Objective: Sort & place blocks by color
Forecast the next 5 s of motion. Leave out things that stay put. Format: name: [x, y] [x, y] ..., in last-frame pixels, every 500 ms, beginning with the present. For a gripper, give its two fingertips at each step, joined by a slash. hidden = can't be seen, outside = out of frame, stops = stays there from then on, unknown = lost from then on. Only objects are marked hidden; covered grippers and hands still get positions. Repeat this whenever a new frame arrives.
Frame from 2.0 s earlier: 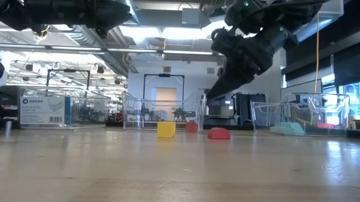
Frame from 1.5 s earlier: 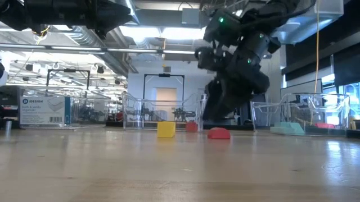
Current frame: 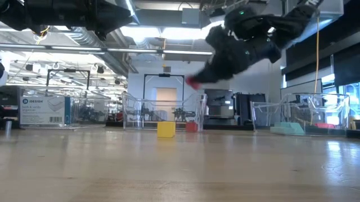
red rounded block: [193, 82] [186, 69] [180, 55] [174, 95] [177, 113] [174, 121] [172, 127] stops
robot's right gripper: [191, 82]/[190, 84] [176, 44]/[177, 47] [174, 50]/[176, 53] [168, 94]/[173, 93] [169, 98]/[177, 96] [187, 81]/[193, 79] [225, 22]/[223, 32] [225, 22]/[223, 31] [242, 39]/[236, 56] outside outside

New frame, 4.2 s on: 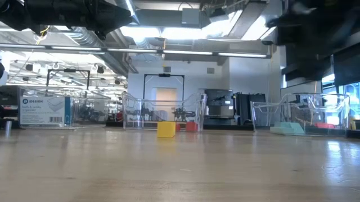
long red block: hidden hidden hidden hidden hidden hidden [196, 37] [194, 59] [191, 81] [188, 103] [185, 123]
robot's right gripper: [305, 60]/[300, 82] outside outside outside outside [228, 80]/[227, 82] [194, 16]/[194, 20] [193, 24]/[193, 28] [183, 79]/[187, 79] [181, 85]/[188, 86] [189, 68]/[195, 70]

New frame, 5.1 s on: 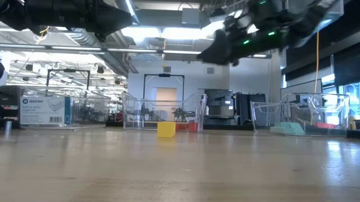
yellow cube: [166, 129] [166, 129] [166, 129] [166, 129] [166, 129] [166, 129] [166, 129] [166, 130] [165, 128] [171, 62] [148, 10]
robot's left gripper: [132, 22]/[131, 16] [132, 20]/[131, 15] [133, 24]/[133, 18] [155, 66]/[158, 60] [164, 95]/[173, 91] [173, 110]/[179, 113] [170, 120]/[169, 125] [169, 124]/[168, 127] [168, 127]/[168, 128] [174, 60]/[174, 60] [148, 1]/[148, 0]
robot's right gripper: [196, 59]/[202, 62] [230, 9]/[227, 19] [229, 12]/[227, 21] [228, 14]/[226, 24] [228, 15]/[226, 24] [228, 16]/[226, 25] [227, 18]/[226, 27] [227, 19]/[225, 28] [227, 20]/[225, 29] [226, 22]/[225, 30] [226, 23]/[225, 31]

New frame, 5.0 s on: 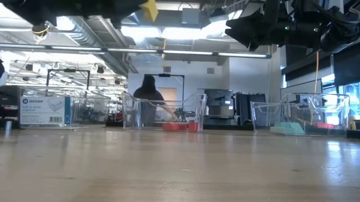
yellow cube: [148, 10] [115, 44] [82, 78] [76, 96] [77, 110] [78, 122] stops
robot's left gripper: [148, 1]/[148, 0] [141, 29]/[141, 28] [92, 75]/[93, 75] [78, 104]/[79, 105] [77, 104]/[81, 104] [79, 102]/[85, 103] [115, 60]/[119, 59] [129, 28]/[131, 25] [125, 31]/[129, 29] [127, 30]/[130, 28] [128, 31]/[132, 27]

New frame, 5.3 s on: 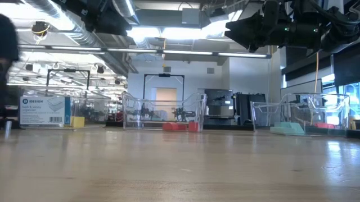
robot's left gripper: [128, 33]/[132, 29] [126, 39]/[127, 37] [102, 49]/[81, 46] [99, 90]/[75, 98] [44, 98]/[6, 100] outside outside outside outside [152, 45]/[146, 48] [146, 5]/[145, 4]

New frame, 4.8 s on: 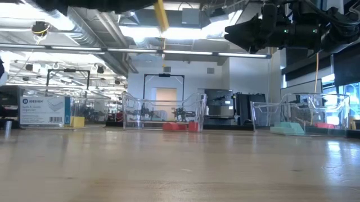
long yellow block: [160, 12] [133, 25] [131, 32] [126, 50] [91, 82] [82, 101] [81, 105] [82, 105] [92, 122] stops
robot's left gripper: outside [133, 17]/[133, 16] [132, 18]/[132, 16] [125, 39]/[128, 39] [93, 76]/[98, 78] [85, 96]/[90, 98] [84, 98]/[89, 100] [85, 96]/[91, 98] [90, 89]/[98, 92] [131, 43]/[133, 38] [122, 18]/[119, 9]
robot's right gripper: [225, 30]/[224, 36] [225, 30]/[224, 37] [225, 30]/[224, 37] [225, 30]/[224, 37] [225, 32]/[224, 39] [224, 34]/[224, 41] [224, 34]/[224, 41] [224, 34]/[224, 41] [224, 35]/[224, 42] [224, 35]/[224, 42] [235, 19]/[232, 29]

